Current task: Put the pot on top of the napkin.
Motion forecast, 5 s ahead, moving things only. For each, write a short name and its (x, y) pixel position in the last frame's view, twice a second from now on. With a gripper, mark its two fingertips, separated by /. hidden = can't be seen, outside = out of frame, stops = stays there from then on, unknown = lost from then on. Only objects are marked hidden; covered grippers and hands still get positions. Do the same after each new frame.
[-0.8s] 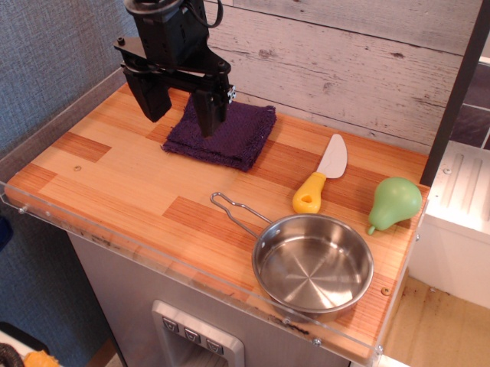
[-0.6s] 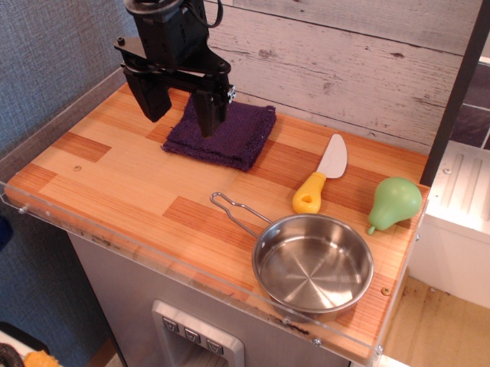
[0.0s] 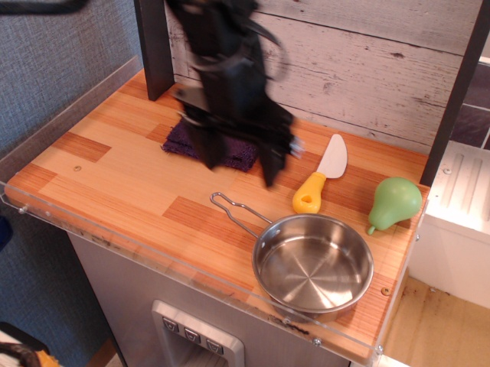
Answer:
steel pot: (311, 265) (311, 265) (311, 265) (311, 265) (313, 265) (309, 265) (294, 268) (260, 228) (230, 168) (223, 129) (211, 104)
black robot gripper: (211, 167)/(269, 186) (298, 235)/(362, 274) (325, 281)/(390, 324) (316, 284)/(375, 327) (314, 292)/(364, 328) (323, 301)/(354, 326) (329, 307)/(346, 323) (305, 259)/(323, 274) (264, 193)/(278, 206) (251, 150)/(263, 161) (238, 123)/(251, 133)

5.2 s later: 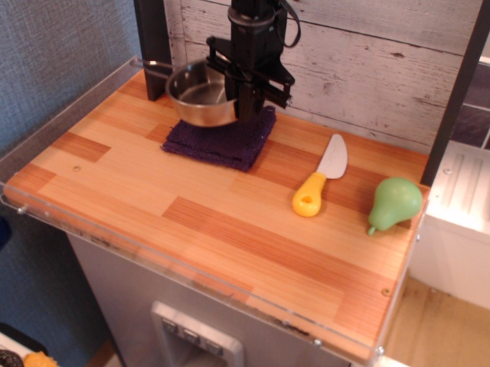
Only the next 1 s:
steel pot: (207, 93) (210, 114) (207, 124)
black robot gripper: (233, 112)/(246, 122) (235, 135)/(248, 144) (229, 140)/(252, 152)

